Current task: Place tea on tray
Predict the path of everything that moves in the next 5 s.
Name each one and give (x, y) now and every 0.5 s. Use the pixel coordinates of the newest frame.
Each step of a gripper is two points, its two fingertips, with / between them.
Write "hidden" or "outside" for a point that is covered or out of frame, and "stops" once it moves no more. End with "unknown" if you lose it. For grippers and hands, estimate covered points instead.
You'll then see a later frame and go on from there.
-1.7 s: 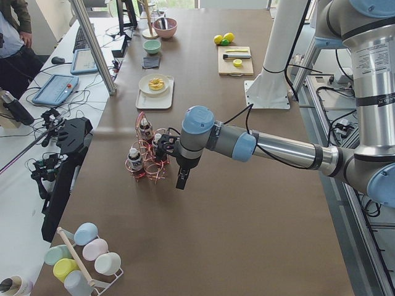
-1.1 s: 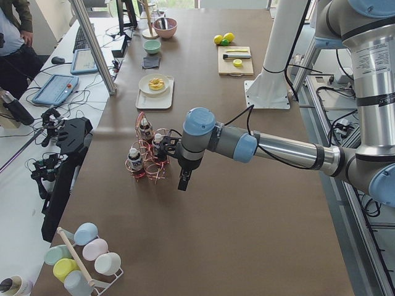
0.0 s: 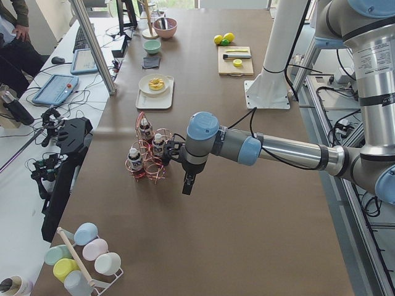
tea bottle with white cap: (159, 149) (159, 149) (159, 149) (159, 149) (159, 149) (159, 149) (159, 149) (159, 149) (159, 143) (158, 137) (166, 122)
robot's left gripper: (186, 192)/(191, 172) (187, 192)/(192, 172) (188, 192)/(192, 172) (186, 191)/(191, 171) (173, 164)/(178, 146) (162, 146)/(166, 130) (156, 144)/(161, 129) (156, 145)/(161, 132) (157, 141)/(159, 136) (156, 131)/(158, 126) (161, 111)/(162, 106)

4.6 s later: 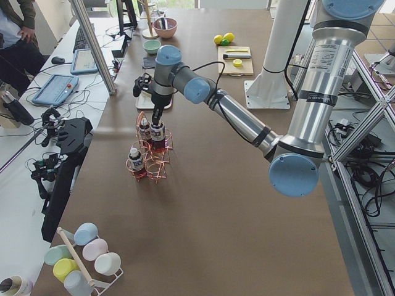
tea bottle with white cap: (158, 136) (170, 117) (181, 99) (192, 83) (197, 83) (202, 83) stops
robot's left gripper: (156, 126)/(158, 120) (164, 105)/(165, 100) (181, 78)/(182, 73) (190, 69)/(191, 65) (196, 69)/(197, 66) (199, 71)/(200, 67) (201, 72)/(202, 68) (201, 72)/(203, 66) (195, 73)/(198, 62) (183, 90)/(189, 79) (173, 112)/(180, 100)
robot's right gripper: (198, 1)/outside (198, 1)/outside (199, 1)/outside (199, 1)/outside (199, 2)/outside (199, 2)/outside (200, 2)/outside (200, 2)/outside (193, 5)/(192, 2) (191, 19)/(191, 15) (201, 47)/(202, 42)

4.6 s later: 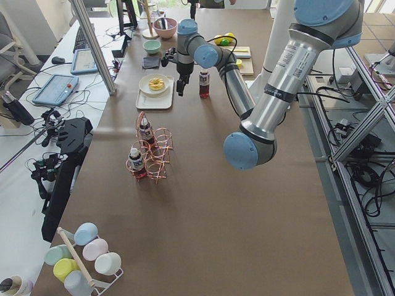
tea bottle with white cap: (204, 83) (204, 83) (204, 83) (204, 83) (203, 82) (203, 82) (194, 83) (176, 84) (158, 86) (155, 88) (154, 89)
robot's left gripper: (181, 96)/(186, 84) (172, 118)/(179, 105) (171, 127)/(179, 114) (172, 128)/(179, 115) (171, 128)/(179, 115) (171, 128)/(179, 115) (173, 130)/(181, 117) (182, 150)/(188, 135) (185, 159)/(191, 143) stops
robot's right gripper: (192, 26)/(193, 22) (203, 52)/(205, 47) (205, 66)/(207, 61) (206, 71)/(208, 66) (205, 72)/(206, 67) (203, 72)/(204, 68) (199, 68)/(199, 65) (177, 70)/(178, 67) (155, 74)/(156, 71) (151, 77)/(152, 74) (150, 78)/(152, 75)

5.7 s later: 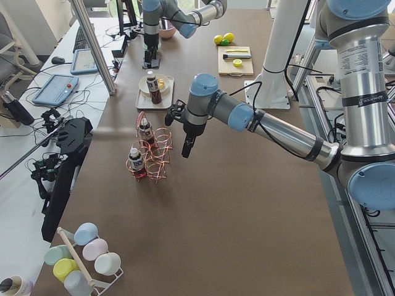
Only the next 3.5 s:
robot's left gripper: (185, 157)/(192, 140) (192, 152)/(198, 135) (196, 154)/(200, 137) (191, 170)/(197, 153) (191, 178)/(198, 159) (190, 177)/(197, 158) (191, 192)/(197, 172) (193, 202)/(197, 181)
robot's right gripper: (150, 68)/(154, 60) (165, 41)/(166, 34) (180, 20)/(178, 14) (189, 6)/(185, 0) (194, 2)/outside stops

